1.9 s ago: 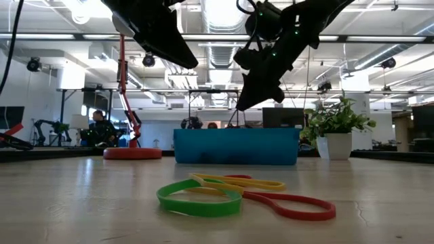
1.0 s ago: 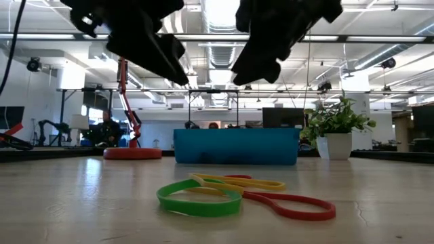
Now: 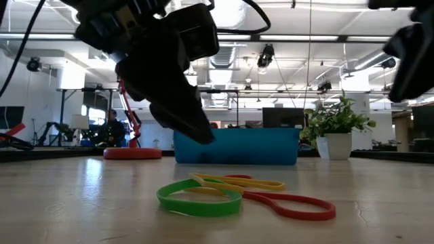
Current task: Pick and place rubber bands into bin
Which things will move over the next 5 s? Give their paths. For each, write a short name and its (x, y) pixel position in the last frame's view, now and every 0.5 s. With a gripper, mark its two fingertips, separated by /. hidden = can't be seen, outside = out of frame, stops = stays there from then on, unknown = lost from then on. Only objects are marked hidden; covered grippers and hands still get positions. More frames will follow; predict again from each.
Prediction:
yellow rubber band: (233, 184) (233, 184) (231, 181) (231, 169) (234, 144) (238, 120) (234, 110) (220, 121) hidden hidden hidden
robot's left gripper: (207, 138)/(201, 124) (212, 157)/(215, 152) (200, 180)/(202, 181) (195, 183)/(195, 183) (230, 106)/(230, 106) (239, 46)/(239, 46) (227, 80)/(227, 80) (214, 101)/(214, 101) (212, 105)/(213, 105) (213, 103)/(217, 99) (223, 66)/(225, 55)
robot's right gripper: (398, 99)/(388, 101) outside/(432, 118) outside/(433, 117) outside outside outside/(428, 114) (418, 104)/(414, 108) (379, 94)/(381, 99) (345, 94)/(349, 99) (341, 92)/(345, 98) (339, 90)/(342, 95)

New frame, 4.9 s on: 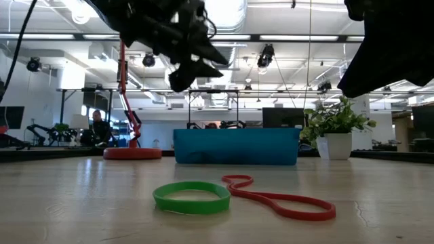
green rubber band: (192, 197) (192, 197) (192, 197) (192, 197) (192, 197) (193, 196) (198, 192) (182, 158) (211, 123) (230, 117) hidden
robot's left gripper: (222, 77)/(225, 67) (173, 41)/(167, 24) (109, 87)/(94, 72) (91, 94)/(76, 78) (93, 95)/(79, 80) (99, 97)/(86, 83) (105, 96)/(95, 84) (106, 97)/(95, 85) (119, 97)/(112, 87) (123, 92)/(118, 81) (131, 95)/(128, 86)
robot's right gripper: (340, 92)/(343, 97) (313, 64)/(312, 74) (283, 83)/(277, 103) (176, 145)/(184, 150) (202, 170)/(207, 169) (202, 192)/(206, 189) (207, 196)/(207, 196) (174, 127)/(174, 127) (212, 96)/(212, 96) (232, 107)/(232, 107) (234, 114)/(234, 114)

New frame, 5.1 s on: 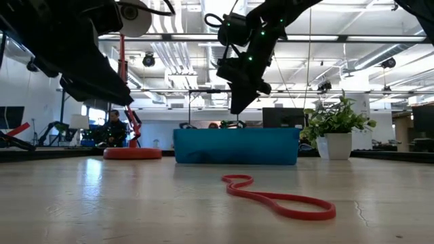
red rubber band: (278, 199) (278, 199) (278, 199) (278, 199) (278, 199) (278, 199) (278, 199) (276, 199) (270, 200) (264, 200) (258, 201)
robot's left gripper: (132, 100)/(129, 92) (139, 108)/(134, 101) (144, 136)/(138, 130) (183, 124)/(176, 117) (216, 157)/(213, 154) (233, 155)/(234, 153) (232, 157)/(234, 153) (235, 174)/(236, 172) (223, 185)/(219, 183) (209, 197)/(203, 201) (196, 205)/(189, 210)
robot's right gripper: (233, 114)/(234, 114) (222, 104)/(226, 108) (223, 77)/(226, 83) (265, 44)/(271, 52) (355, 37)/(358, 52) (391, 60)/(393, 71) (394, 77)/(396, 86) (394, 86)/(396, 95) (394, 87)/(396, 95) (394, 83)/(397, 92) (395, 74)/(397, 84)

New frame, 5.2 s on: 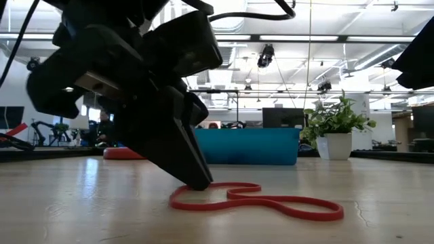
red rubber band: (257, 201) (262, 200) (262, 180) (266, 186) (266, 186) (266, 186) (265, 186) (257, 188) (241, 190) (227, 183) (225, 185)
robot's left gripper: (189, 209)/(186, 211) (201, 179)/(201, 179) (232, 77)/(232, 77) (238, 42)/(238, 42) (253, 143)/(253, 140) (258, 152)/(262, 147) (255, 162)/(260, 159) (260, 184)/(263, 180) (238, 207)/(227, 208) (218, 240)/outside outside
robot's right gripper: (395, 74)/(397, 84) (395, 73)/(397, 83) (396, 70)/(397, 79) (396, 69)/(397, 78) (401, 61)/(402, 71) (404, 60)/(404, 70) (404, 67)/(404, 77) (405, 64)/(405, 75) (405, 64)/(405, 74) (405, 59)/(405, 70) (407, 55)/(407, 67)

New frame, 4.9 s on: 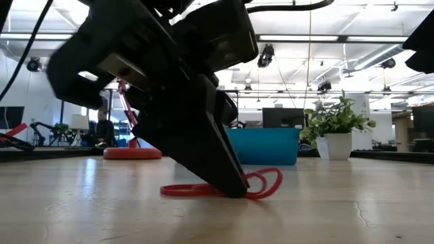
red rubber band: (224, 186) (227, 184) (230, 157) (232, 129) (234, 113) hidden hidden hidden hidden hidden hidden
robot's left gripper: outside (236, 192)/(236, 192) (267, 51)/(267, 51) (245, 82)/(245, 82) (229, 102)/(229, 101) (228, 105)/(232, 101) (232, 91)/(231, 84) (222, 21)/(227, 14) outside (218, 2)/outside outside
robot's right gripper: (407, 55)/(406, 67) (407, 55)/(406, 67) (404, 97)/(402, 103) (407, 126)/(405, 128) (380, 131)/(382, 134) (296, 54)/(301, 59) outside outside outside outside (372, 4)/(371, 5)

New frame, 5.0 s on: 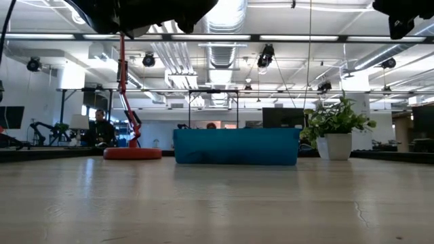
robot's left gripper: outside outside outside (218, 1)/outside outside (219, 0)/outside (219, 4)/outside (219, 4)/outside (219, 4)/outside (218, 7)/outside (198, 45)/(197, 36)
robot's right gripper: (372, 4)/(371, 5) outside (371, 12)/(369, 14) outside (352, 18)/(352, 18) (352, 28)/(352, 28) (350, 30)/(350, 30) (342, 47)/(342, 47) (335, 67)/(335, 67) (333, 74)/(333, 74) (332, 69)/(332, 69)

